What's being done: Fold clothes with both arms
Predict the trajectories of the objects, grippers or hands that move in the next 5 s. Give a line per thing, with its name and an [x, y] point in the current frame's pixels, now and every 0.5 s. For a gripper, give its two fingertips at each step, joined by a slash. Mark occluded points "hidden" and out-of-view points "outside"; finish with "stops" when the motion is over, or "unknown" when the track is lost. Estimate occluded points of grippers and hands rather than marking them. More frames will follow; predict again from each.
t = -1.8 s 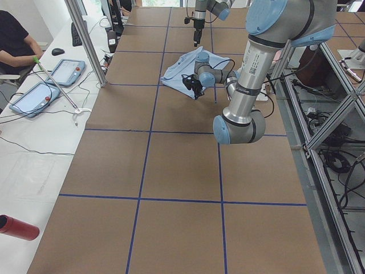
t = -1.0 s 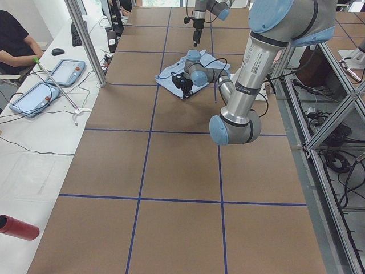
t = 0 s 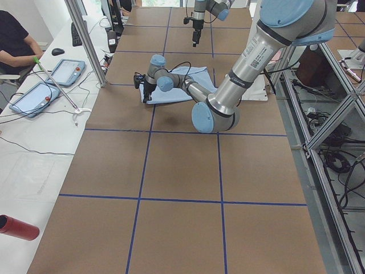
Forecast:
light blue cloth: [178, 86] [173, 86] [169, 86] stops
robot's left gripper: [144, 102]/[144, 102] [135, 98]/[135, 98] [131, 98]/[131, 96] [133, 101]/[134, 91] [140, 103]/[143, 93] [148, 101]/[151, 90] [150, 101]/[153, 90] stops
robot's right gripper: [195, 48]/[197, 45] [194, 48]/[197, 45] [192, 49]/[195, 46] [189, 55]/[192, 51] [192, 66]/[192, 60] [194, 71]/[192, 64] [200, 74]/[196, 67] [203, 76]/[198, 68] [205, 78]/[201, 71] [205, 77]/[203, 73] [206, 77]/[204, 74]

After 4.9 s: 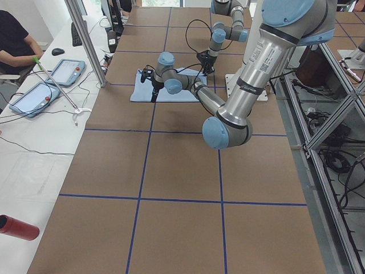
light blue cloth: [169, 86] [169, 86] [169, 86] [169, 86] [172, 83] [175, 81] stops
robot's left gripper: [152, 102]/[155, 91] [153, 101]/[155, 91] [153, 101]/[156, 91] [153, 101]/[156, 91] [153, 102]/[156, 91] [153, 100]/[156, 89] [154, 98]/[158, 87] [154, 98]/[158, 87] [154, 96]/[157, 85] [154, 95]/[157, 84] [154, 93]/[157, 82]
robot's right gripper: [206, 77]/[204, 74] [204, 75]/[203, 75] [201, 73]/[201, 72] [200, 68]/[200, 68] [205, 61]/[205, 61] [200, 62]/[199, 57] [186, 64]/[186, 57] [167, 69]/[166, 61] [162, 72]/[161, 64] [161, 71]/[159, 63] [158, 67]/[156, 59]

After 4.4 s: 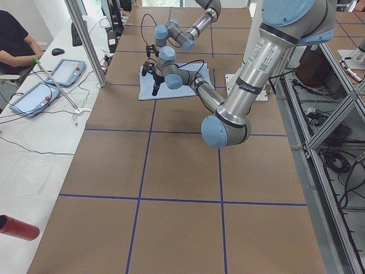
robot's left gripper: [154, 95]/[157, 84] [154, 94]/[157, 83] [154, 92]/[157, 81] [157, 92]/[159, 80] [180, 90]/[176, 78] [205, 92]/[199, 82] [215, 94]/[208, 85] [215, 93]/[209, 85] stops
robot's right gripper: [161, 72]/[160, 63] [159, 68]/[157, 60] [157, 65]/[155, 57] [156, 63]/[154, 55] [164, 57]/[163, 51] [172, 56]/[171, 50] stops

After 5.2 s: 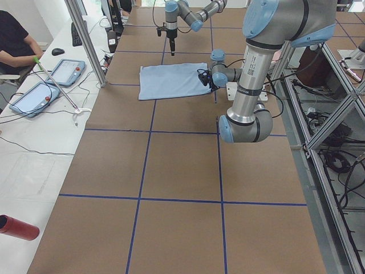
robot's left gripper: [212, 91]/[210, 89] [211, 90]/[211, 89] [211, 89]/[211, 88] [212, 88]/[211, 87] [212, 87]/[212, 87] [212, 86]/[212, 86] [212, 85]/[212, 85] [212, 85]/[212, 85] [212, 85]/[212, 85] [212, 84]/[212, 84] [215, 83]/[215, 82]
robot's right gripper: [173, 57]/[172, 51] [174, 57]/[173, 51] [178, 61]/[180, 55] [192, 66]/[196, 60] [200, 68]/[203, 62] [201, 69]/[204, 62] [202, 70]/[205, 63] [203, 70]/[205, 66] [204, 68]/[204, 68] [204, 68]/[204, 67] [206, 67]/[207, 66]

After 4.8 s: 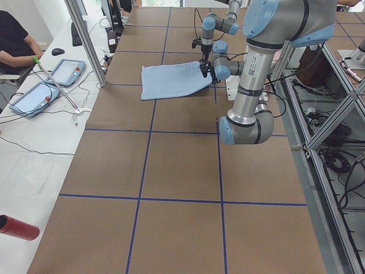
light blue cloth: [175, 81] [181, 81] [184, 81] [181, 82] [177, 82] [172, 82] stops
robot's left gripper: [213, 83]/[213, 83] [217, 82]/[217, 81] [224, 81]/[224, 81] [213, 78]/[213, 78] [190, 78]/[190, 77] [161, 85]/[161, 84] [146, 92]/[145, 86] [144, 97]/[143, 85] [144, 97]/[145, 84] [146, 91]/[148, 78] [147, 88]/[148, 75]
robot's right gripper: [205, 67]/[205, 67] [211, 65]/[211, 65] [218, 62]/[218, 62] [206, 64]/[207, 64] [185, 63]/[186, 63] [165, 66]/[165, 65] [151, 62]/[155, 59] [153, 64]/[159, 58] [163, 71]/[166, 63] [164, 70]/[165, 61] [160, 66]/[160, 57]

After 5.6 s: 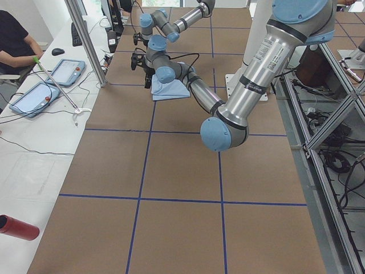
robot's left gripper: [146, 88]/[147, 75] [136, 98]/[140, 86] [119, 126]/[128, 114] [110, 161]/[125, 148] [129, 195]/[143, 180] [139, 198]/[150, 181] [149, 189]/[158, 171] [152, 194]/[161, 175] [154, 198]/[162, 180] [153, 197]/[161, 179] [155, 193]/[159, 174]
robot's right gripper: [150, 59]/[150, 51] [145, 38]/[145, 31] [154, 14]/[154, 10] [172, 6]/[172, 2] [181, 2]/outside [183, 2]/outside [184, 4]/[186, 1] [182, 5]/[184, 1] [181, 5]/[183, 2] [179, 9]/[181, 5] [180, 10]/[181, 6]

